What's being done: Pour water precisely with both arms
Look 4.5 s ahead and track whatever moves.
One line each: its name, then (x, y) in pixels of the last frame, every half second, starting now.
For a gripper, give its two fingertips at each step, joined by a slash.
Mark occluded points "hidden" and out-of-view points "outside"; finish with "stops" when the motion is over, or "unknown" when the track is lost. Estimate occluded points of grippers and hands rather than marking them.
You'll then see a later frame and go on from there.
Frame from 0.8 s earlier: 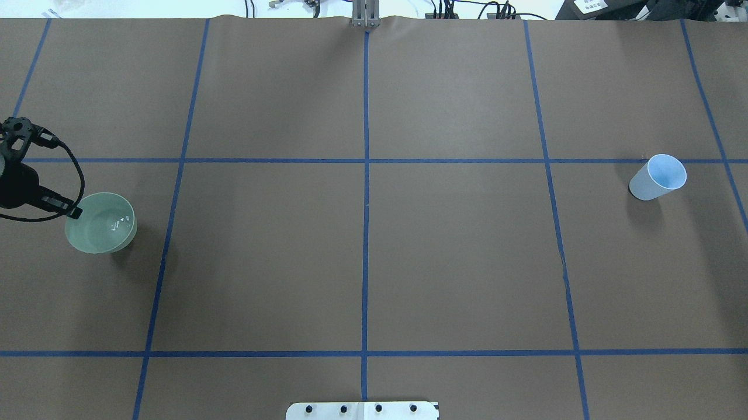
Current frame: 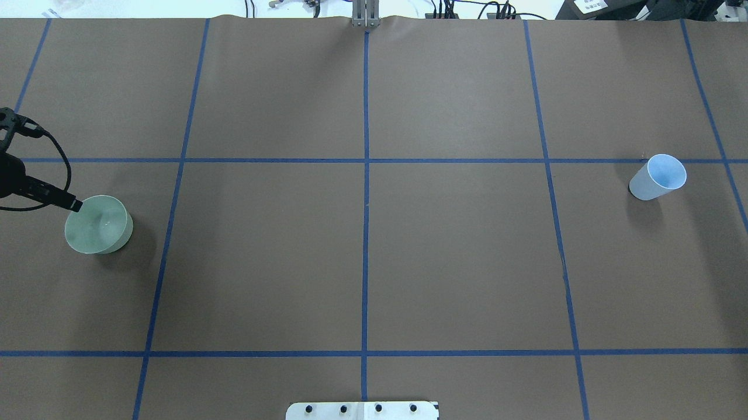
robot's left gripper: (52, 198)/(77, 207) outside/(4, 170) outside outside outside outside stops

